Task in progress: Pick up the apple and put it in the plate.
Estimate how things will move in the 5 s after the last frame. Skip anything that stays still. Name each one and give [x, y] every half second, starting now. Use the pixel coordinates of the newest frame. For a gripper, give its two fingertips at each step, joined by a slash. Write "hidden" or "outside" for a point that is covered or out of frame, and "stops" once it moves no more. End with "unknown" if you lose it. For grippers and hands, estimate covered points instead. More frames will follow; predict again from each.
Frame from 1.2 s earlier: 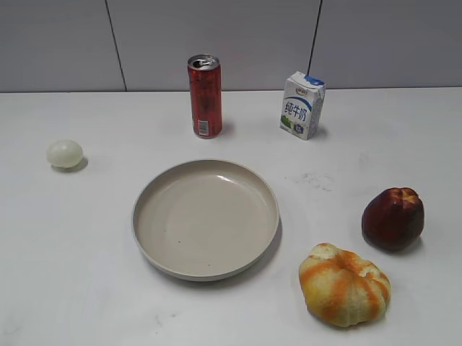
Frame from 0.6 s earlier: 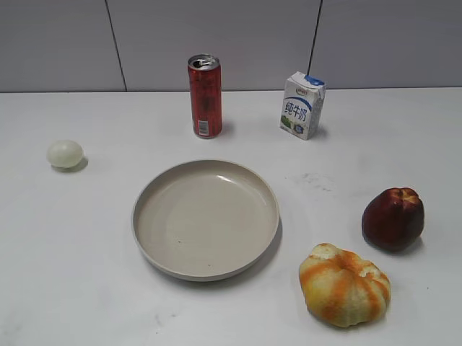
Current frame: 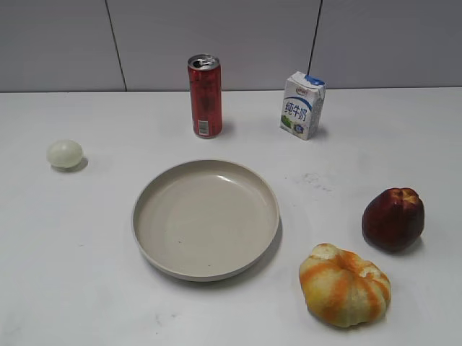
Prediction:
dark red apple: [393, 219] [393, 219] [393, 219] [392, 217] [391, 214] [321, 212] [252, 209] [214, 208] stops
robot's right gripper: outside/[324, 9] [422, 147]/outside [385, 181]/[426, 186] [378, 197]/[418, 202] [371, 187]/[409, 192] [232, 144]/[268, 138] [189, 203]/[222, 191] [189, 175]/[229, 162] [298, 72]/[336, 72] [433, 55]/outside outside

